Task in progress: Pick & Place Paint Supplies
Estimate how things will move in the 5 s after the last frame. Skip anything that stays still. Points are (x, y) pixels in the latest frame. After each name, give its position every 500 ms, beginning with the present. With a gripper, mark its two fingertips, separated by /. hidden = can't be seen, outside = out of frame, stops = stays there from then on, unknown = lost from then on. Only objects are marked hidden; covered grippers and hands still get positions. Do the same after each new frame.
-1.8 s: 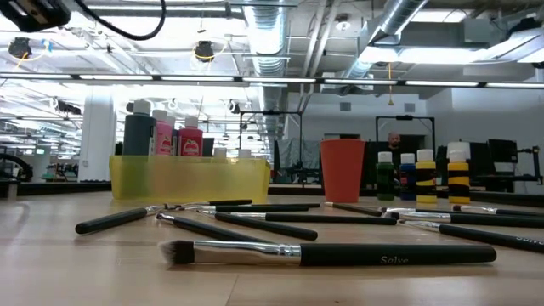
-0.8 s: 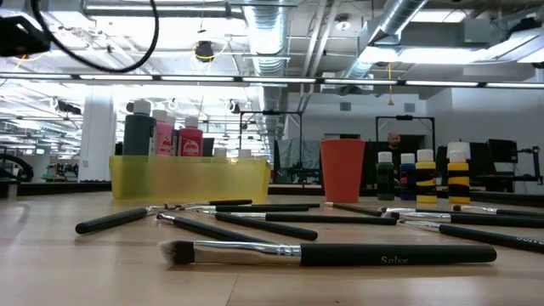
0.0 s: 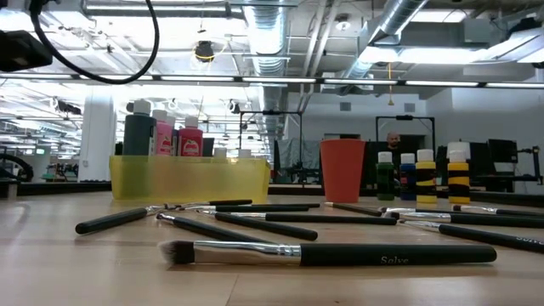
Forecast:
turquoise paint bottle with black stripes: hidden hidden hidden hidden (157, 104) (183, 111) (193, 123) (201, 115) (201, 116) (196, 144) (194, 144)
robot's left gripper: outside outside outside outside (111, 85)/(107, 77) (188, 90)/(194, 86) (192, 109)/(199, 107) (204, 99)/(204, 96) (205, 99)/(198, 98) (204, 127)/(195, 127) (200, 126)/(192, 126)

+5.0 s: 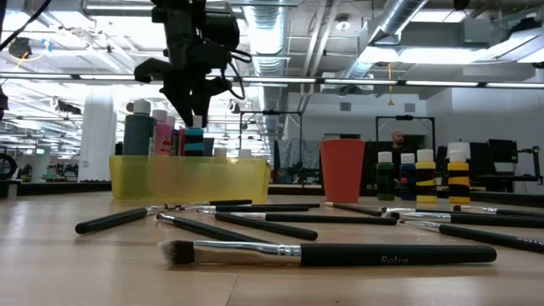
turquoise paint bottle with black stripes: (194, 144) (187, 148) (184, 152) (186, 154) (188, 154) (191, 157) (196, 165) (199, 169) (201, 170) stops
robot's left gripper: (200, 126)/(192, 126) (193, 132)/(183, 131) (188, 138)/(177, 137) (196, 137)/(185, 137) (195, 136)/(186, 135) (198, 136)/(189, 136) (203, 148)/(195, 148) (205, 150)/(197, 150) (208, 150)/(199, 150) (214, 149)/(203, 149) (221, 127)/(208, 130)

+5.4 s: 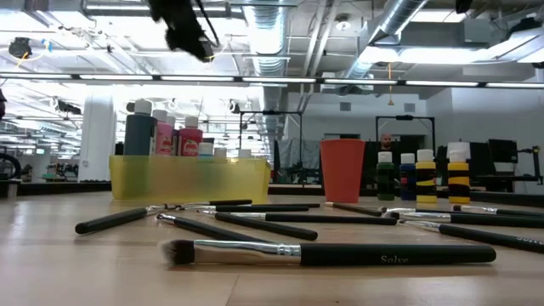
pink paint bottle with black stripes: hidden hidden hidden hidden hidden hidden hidden hidden hidden (110, 101) (183, 89)
robot's left gripper: (205, 58)/(202, 40) outside outside outside outside outside outside outside outside (112, 93)/(114, 88) (173, 76)/(178, 69)

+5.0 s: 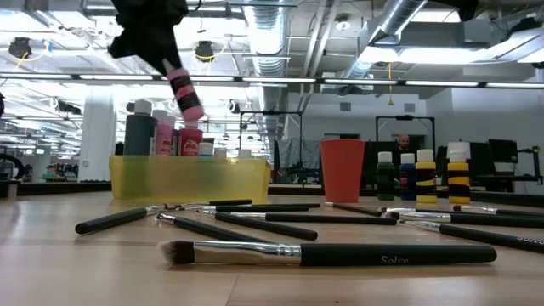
pink paint bottle with black stripes: (183, 89) (204, 120) (191, 127) (189, 137) (187, 148) (186, 157) (187, 164) (188, 169) stops
robot's left gripper: (173, 76)/(178, 69) (198, 104)/(199, 102) (190, 111)/(186, 110) (191, 113)/(185, 112) (186, 130)/(180, 130) (188, 137)/(181, 137) (190, 147)/(183, 147) (191, 151)/(182, 151) (194, 147)/(182, 147) (200, 84)/(184, 80) outside

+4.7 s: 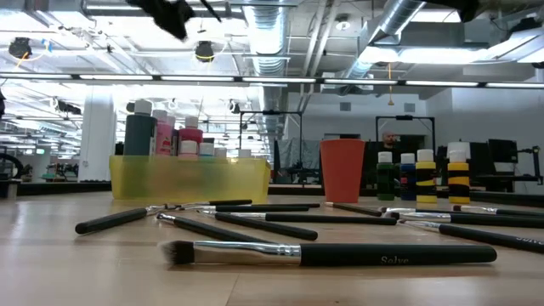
red paint bottle with black stripes: hidden hidden hidden hidden hidden hidden hidden (152, 96) (160, 112) (171, 132) (176, 148)
robot's left gripper: (182, 38)/(159, 18) outside outside outside outside outside outside (120, 74)/(113, 68) (176, 93)/(177, 91) (177, 108)/(180, 107) (176, 127)/(179, 127)

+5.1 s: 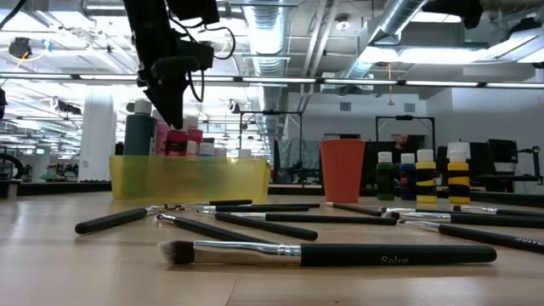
red paint bottle with black stripes: (176, 150) (167, 160) (171, 161) (170, 166) stops
green paint bottle with black stripes: (385, 176) (385, 176) (385, 176) (385, 176) (385, 176) (385, 176) (385, 176) (385, 176) (385, 176) (385, 176) (360, 148)
robot's left gripper: (176, 128)/(179, 128) (168, 137)/(171, 138) (170, 137)/(174, 138) (171, 136)/(177, 137) (175, 104)/(183, 100) (167, 20)/(174, 10) (134, 25)/(134, 25) (129, 79)/(129, 79) (128, 101)/(129, 101) (127, 122)/(127, 122) (128, 122)/(128, 122)
robot's right gripper: outside/(422, 10) outside/(422, 10) outside/(422, 10) outside/(422, 9) outside/(418, 10) (369, 67)/(381, 77) (373, 127)/(387, 130) (376, 149)/(390, 150) (377, 161)/(390, 161) (382, 161)/(388, 161) (361, 132)/(366, 133)

